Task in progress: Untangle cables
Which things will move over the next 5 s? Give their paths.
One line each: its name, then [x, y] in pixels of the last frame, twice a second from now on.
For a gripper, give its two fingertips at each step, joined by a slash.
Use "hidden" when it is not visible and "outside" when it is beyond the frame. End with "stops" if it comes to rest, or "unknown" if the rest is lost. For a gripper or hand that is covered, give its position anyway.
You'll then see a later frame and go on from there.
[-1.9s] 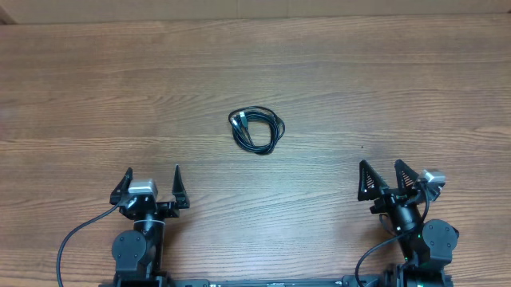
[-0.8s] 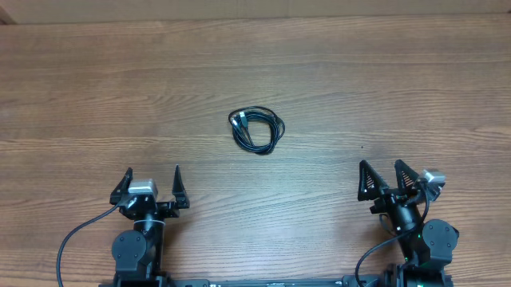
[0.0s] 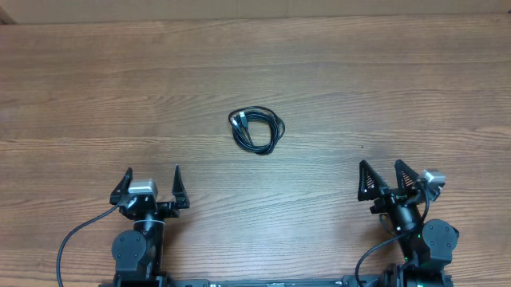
robot's left gripper: [133, 169]/[176, 166] [132, 169]/[175, 166] [146, 170]/[189, 173] [153, 91]/[198, 94] [208, 105]/[248, 111] [209, 134]/[244, 132] [216, 129]/[243, 126] [218, 123]/[242, 118] [211, 113]/[234, 105] [206, 119]/[230, 111] [204, 121]/[228, 113]
robot's right gripper: [364, 162]/[396, 161] [366, 161]/[399, 161] [388, 147]/[426, 156] [384, 90]/[418, 97] [388, 94]/[429, 105] [394, 107]/[438, 121] [394, 106]/[437, 120] [394, 106]/[437, 120] [393, 105]/[436, 120] [390, 105]/[432, 120] [390, 107]/[432, 122]

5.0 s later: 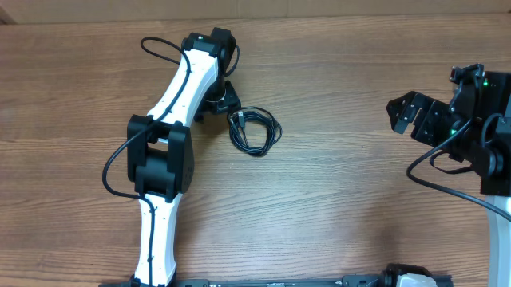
black cable bundle: [254, 132] [256, 133] [248, 126] [219, 77] [252, 97] [265, 85] [259, 79] [239, 68] [216, 60] [228, 65] [234, 70]
robot's left gripper: [204, 121]/[228, 113] [211, 131]/[227, 126] [228, 129]/[228, 129] [236, 46]/[236, 46] [269, 44]/[269, 44] [290, 27]/[291, 27] [285, 27]/[285, 27] outside outside [227, 5]/[227, 5] [241, 12]/[241, 12]
robot's right gripper: [390, 107]/[432, 122] [390, 107]/[432, 122] [390, 106]/[432, 122] [373, 103]/[407, 106] [319, 139]/[336, 103] [280, 148]/[286, 116] [276, 112]/[290, 76] [271, 102]/[291, 73] [234, 137]/[243, 102] [221, 125]/[230, 92] [218, 125]/[226, 94]

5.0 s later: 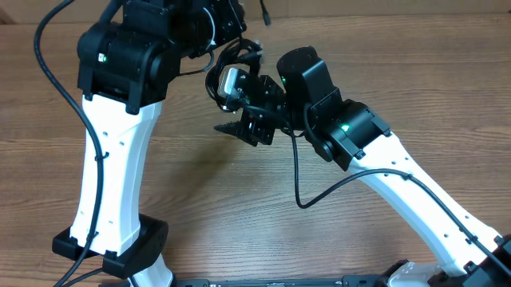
black cable bundle: [234, 70] [245, 74] [276, 82] [285, 86] [283, 85] [285, 85] [275, 74] [262, 63] [263, 40] [268, 45] [269, 54]
robot's left gripper: [241, 12]/[241, 12] [232, 17]/[232, 16] [161, 41]/[186, 27] [207, 55]/[249, 58] [244, 63]/[262, 99] [279, 94]/[280, 121] [269, 86]/[269, 86] [241, 62]/[241, 63] [244, 38]/[244, 38] [250, 43]/[250, 43] [254, 57]/[255, 57]
robot's right gripper: [218, 125]/[226, 94] [224, 112]/[225, 111] [296, 103]/[296, 103] [284, 101]/[284, 100] [284, 99]/[284, 99] [286, 100]/[286, 99] [303, 90]/[329, 61] [294, 100]/[327, 64] [295, 71]/[332, 26] [277, 103]/[299, 50] [274, 99]/[286, 63]

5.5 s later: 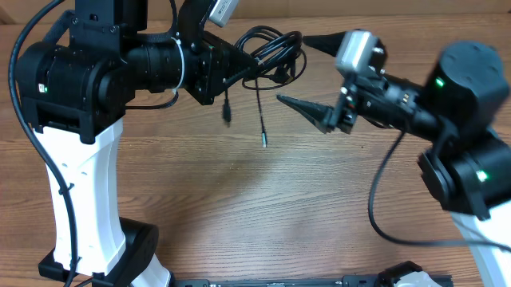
black cable bundle: [269, 61] [265, 68] [257, 76] [248, 64] [244, 53] [236, 40] [232, 28] [241, 37] [244, 44] [220, 55] [213, 60]
robot's left gripper: [254, 64]/[255, 64] [260, 81]/[260, 81] [260, 87]/[260, 87] [247, 64]/[248, 64] [243, 56]/[243, 56] [233, 43]/[233, 43] [231, 34]/[231, 34] [249, 45]/[250, 45] [251, 43]/[251, 43] [236, 64]/[236, 64] [215, 55]/[215, 55]
robot's right gripper: [282, 92]/[304, 42] [280, 69]/[309, 23] [294, 50]/[295, 48] [290, 30]/[321, 34] [268, 28]/[285, 60] [255, 23]/[265, 44] [259, 27]/[265, 38] [260, 26]/[266, 36] [263, 26]/[269, 33] [285, 24]/[285, 24] [296, 29]/[332, 23]

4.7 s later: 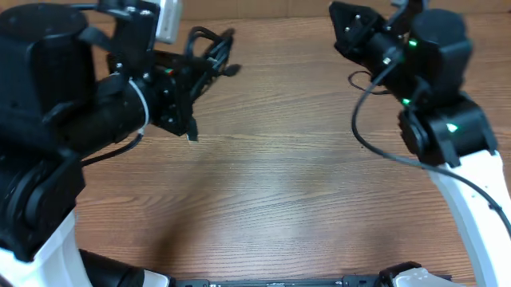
black cable bundle: [209, 60] [231, 79] [297, 148] [297, 148] [297, 148] [297, 149] [299, 150] [301, 146] [308, 116] [312, 48] [372, 51]
robot's left gripper: [208, 65]/[208, 65] [246, 66]/[247, 67] [266, 70]/[299, 103] [98, 41]/[181, 58] [127, 39]/[202, 50] [120, 46]/[195, 57] [117, 47]/[193, 57] [116, 49]/[192, 59] [112, 49]/[188, 58] outside/[178, 0] outside
robot's right gripper: [332, 10]/[333, 10] [299, 42]/[340, 17] [352, 57]/[413, 30] [271, 130]/[307, 123] [258, 154]/[286, 134] [273, 140]/[298, 122] [270, 144]/[291, 129] [284, 129]/[284, 128] [322, 67]/[322, 67] outside outside

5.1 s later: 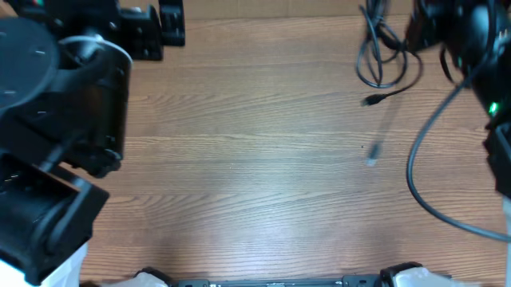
black cable bundle: [384, 52] [393, 120] [359, 156] [315, 115] [310, 82] [307, 94] [321, 98] [335, 102] [338, 126] [325, 146] [325, 146]
robot's left gripper: outside [90, 65]/[164, 70] [164, 83]/[218, 101] [176, 92]/[227, 111] [197, 98]/[241, 119] [242, 120]/[274, 142] [251, 120]/[282, 145] [247, 107]/[282, 127] [267, 101]/[298, 125] [277, 133]/[303, 162] [276, 133]/[285, 165]
robot's right gripper: outside [467, 106]/[467, 106] [359, 100]/[359, 100] [325, 53]/[325, 53] [337, 61]/[337, 61] [320, 20]/[320, 20] [326, 29]/[326, 29] [358, 34]/[358, 34] [332, 40]/[387, 17] [401, 33]/[470, 28] [395, 51]/[462, 47]

